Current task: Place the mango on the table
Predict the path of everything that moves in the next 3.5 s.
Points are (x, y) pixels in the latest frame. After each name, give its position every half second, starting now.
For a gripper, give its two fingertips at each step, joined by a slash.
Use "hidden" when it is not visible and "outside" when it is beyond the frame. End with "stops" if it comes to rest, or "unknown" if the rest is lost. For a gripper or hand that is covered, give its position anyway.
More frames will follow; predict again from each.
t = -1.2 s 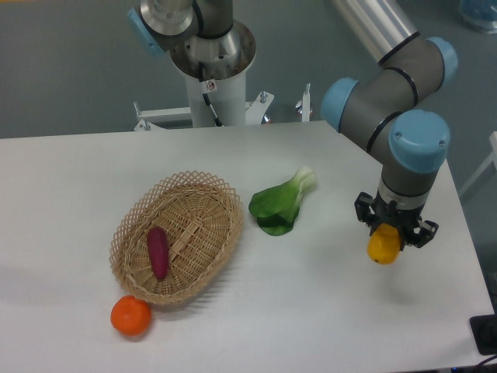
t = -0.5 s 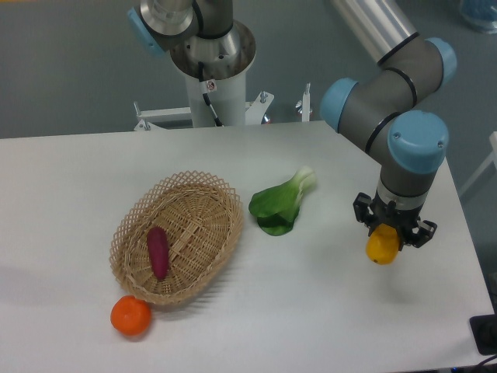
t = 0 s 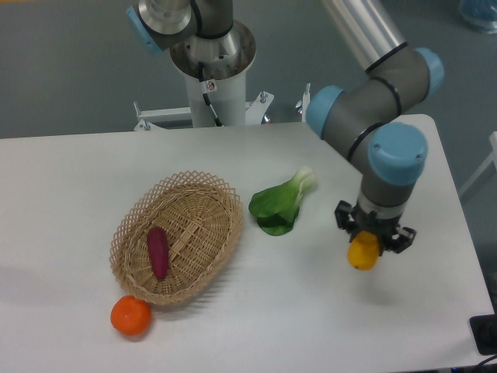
yellow mango: (366, 246) (339, 270) (324, 284) (318, 287) stops
gripper: (379, 248)/(361, 241) (353, 279)/(333, 272) (337, 289)/(313, 279) (335, 295)/(305, 282) (347, 293)/(305, 276) (379, 278)/(333, 264) (409, 264)/(363, 248) (414, 247)/(370, 226)

